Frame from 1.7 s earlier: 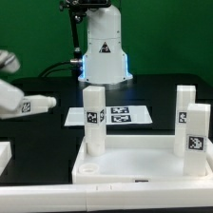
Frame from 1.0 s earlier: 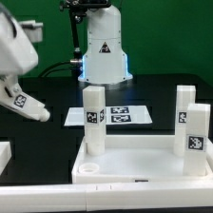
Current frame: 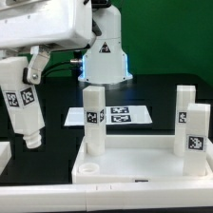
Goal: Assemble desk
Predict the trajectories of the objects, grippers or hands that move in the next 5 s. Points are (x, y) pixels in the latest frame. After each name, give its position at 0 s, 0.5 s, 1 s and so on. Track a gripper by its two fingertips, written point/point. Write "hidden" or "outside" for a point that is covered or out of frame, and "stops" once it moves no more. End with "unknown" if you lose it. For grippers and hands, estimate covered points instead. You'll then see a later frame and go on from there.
white desk leg: (21, 100) (53, 105) (85, 109) (99, 114) (91, 116) (92, 123) (91, 126) (90, 129) (90, 132) stops
white desk top with attached legs: (143, 160) (143, 160) (143, 160) (143, 160) (143, 160) (143, 160) (142, 159) (140, 159) stops
gripper: (11, 82)/(26, 82) (52, 87)/(68, 86) (77, 94)/(93, 93) (92, 98)/(110, 99) (85, 100)/(102, 101) (84, 107)/(102, 109) (80, 115)/(97, 118) (81, 117)/(98, 120) (71, 115)/(109, 121) (69, 99)/(109, 103) (66, 98)/(104, 102)

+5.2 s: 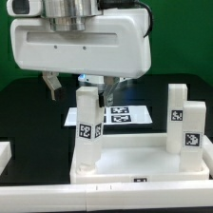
white desk leg: (90, 132) (85, 131) (86, 132) (87, 136) (88, 137) (89, 137) (89, 137) (85, 137) (81, 138) stops
gripper: (63, 100)/(101, 105) (73, 102)/(90, 105) (77, 102)/(85, 107) (86, 106)/(80, 110) (82, 105)/(84, 114) (75, 105)/(96, 115) (67, 110)/(107, 115) (79, 112)/(94, 115) (77, 114)/(79, 118) (81, 114)/(73, 119) (72, 111)/(86, 121)

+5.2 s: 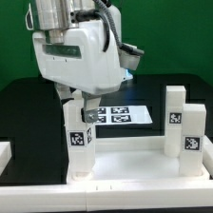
white desk leg: (80, 138) (80, 138) (79, 139) (82, 140) (84, 141) (84, 141) (84, 141) (82, 141) (81, 141) (82, 141) (86, 142)
gripper: (69, 111)/(87, 120) (64, 112)/(102, 116) (76, 113)/(89, 116) (90, 116)/(89, 122) (97, 117)/(88, 126) (84, 114)/(99, 123) (67, 118)/(105, 122) (70, 120)/(94, 123) (77, 120)/(82, 125) (80, 119)/(74, 124) (72, 116)/(86, 126)

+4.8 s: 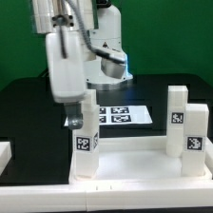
white desk leg: (86, 142) (86, 142) (85, 142) (78, 141) (80, 142) (85, 142) (85, 142) (85, 142) (84, 143) (82, 143) (81, 142)
gripper: (76, 117)/(75, 126) (67, 117)/(92, 125) (61, 117)/(95, 123) (72, 119)/(83, 123) (84, 120)/(81, 126) (95, 121)/(82, 129) (74, 118)/(88, 130) (66, 121)/(102, 128) (74, 123)/(91, 127) (75, 123)/(77, 128) (80, 121)/(71, 127)

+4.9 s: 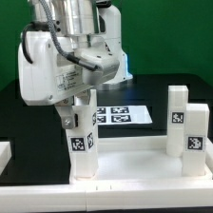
white desk leg: (81, 142) (81, 142) (81, 142) (83, 142) (88, 142) (91, 144) (90, 144) stops
white desk top with attached legs: (139, 162) (139, 162) (139, 162) (140, 162) (141, 162) (144, 161) stops
gripper: (80, 121)/(72, 127) (81, 116)/(86, 127) (74, 116)/(97, 123) (63, 117)/(101, 121) (75, 117)/(88, 121) (81, 118)/(79, 123) (83, 117)/(75, 123) (83, 114)/(95, 124) (70, 117)/(105, 123) (75, 121)/(102, 123) (81, 120)/(93, 124)

